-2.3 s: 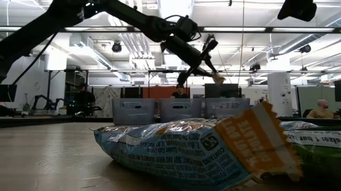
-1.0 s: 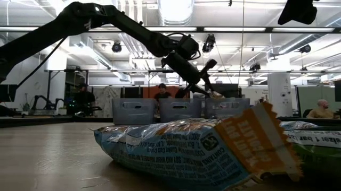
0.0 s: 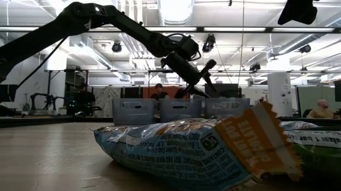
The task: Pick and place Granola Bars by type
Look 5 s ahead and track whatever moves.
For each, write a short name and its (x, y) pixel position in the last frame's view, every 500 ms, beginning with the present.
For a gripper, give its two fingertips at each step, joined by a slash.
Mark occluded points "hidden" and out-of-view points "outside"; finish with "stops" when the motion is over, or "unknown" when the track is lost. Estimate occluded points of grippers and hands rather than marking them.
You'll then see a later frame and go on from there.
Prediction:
robot's left gripper: (211, 96)/(216, 91) (214, 92)/(214, 91) (218, 68)/(218, 68) (220, 42)/(220, 42) outside outside outside outside outside outside outside
robot's right gripper: (279, 24)/(279, 24) (279, 25)/(279, 25) (279, 25)/(279, 25) (279, 25)/(279, 25) (274, 21)/(274, 21) (265, 12)/(265, 12) (255, 11)/(255, 11) (250, 3)/(250, 3) outside outside outside

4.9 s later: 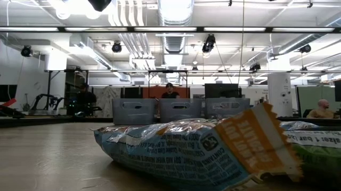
robot's right gripper: outside outside outside/(299, 14) (272, 42)/(304, 55) (264, 81)/(293, 87) (267, 114)/(295, 116) (268, 133)/(297, 135) (275, 143)/(303, 144) (275, 143)/(301, 145) (279, 147)/(297, 148) (282, 149)/(292, 149)

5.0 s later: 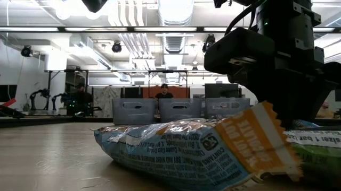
blue wrapped granola bar: (288, 129) (289, 128) (279, 105) (249, 73) (215, 58) (202, 62) (192, 60) (183, 68) (177, 80) hidden hidden
robot's right gripper: (282, 149)/(292, 149) (283, 147)/(291, 147) (282, 120)/(289, 121) (240, 71)/(246, 74) (210, 57)/(215, 60) (198, 65)/(202, 67) (189, 62)/(192, 64) (180, 68)/(183, 70) (172, 82)/(175, 83) (179, 90)/(183, 91) (179, 91)/(185, 93)

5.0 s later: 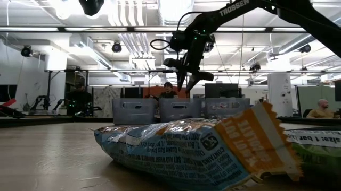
robot's right gripper: (179, 91)/(185, 93) (178, 90)/(184, 92) (182, 84)/(183, 84) (187, 59)/(187, 59) (202, 37)/(202, 37) (219, 6)/(219, 6) outside outside outside outside outside

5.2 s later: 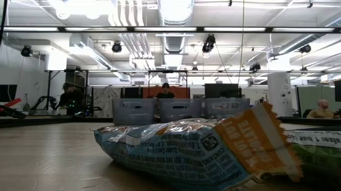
robot's left gripper: outside outside (159, 14)/outside (152, 100)/(94, 102) (147, 120)/(93, 126) (133, 138)/(80, 147) (138, 136)/(78, 144) (138, 137)/(79, 144) (145, 139)/(90, 146) (139, 141)/(82, 147) (135, 142)/(84, 147)
robot's right gripper: outside outside outside outside outside outside stops

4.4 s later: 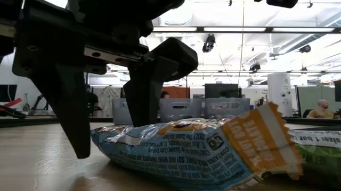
blue and orange peanut butter granola bar: (201, 149) (201, 149) (202, 149) (202, 149) (199, 150) (194, 151) (207, 129) (233, 72) (240, 15) (236, 22) (232, 34)
robot's left gripper: (139, 141)/(81, 147) (137, 141)/(85, 146) (133, 142)/(85, 146) (131, 153)/(82, 159) (115, 152)/(84, 155) (110, 153)/(79, 155) (110, 146)/(84, 146) (151, 96)/(133, 92) (193, 38)/(185, 31) (207, 36)/(204, 33) (210, 45)/(209, 43)
robot's right gripper: (256, 1)/(256, 1) (256, 1)/(256, 1) (256, 1)/(256, 1) (256, 0)/(256, 1) (256, 1)/(256, 1) (256, 1)/(256, 1) (257, 4)/(257, 4) outside outside outside outside

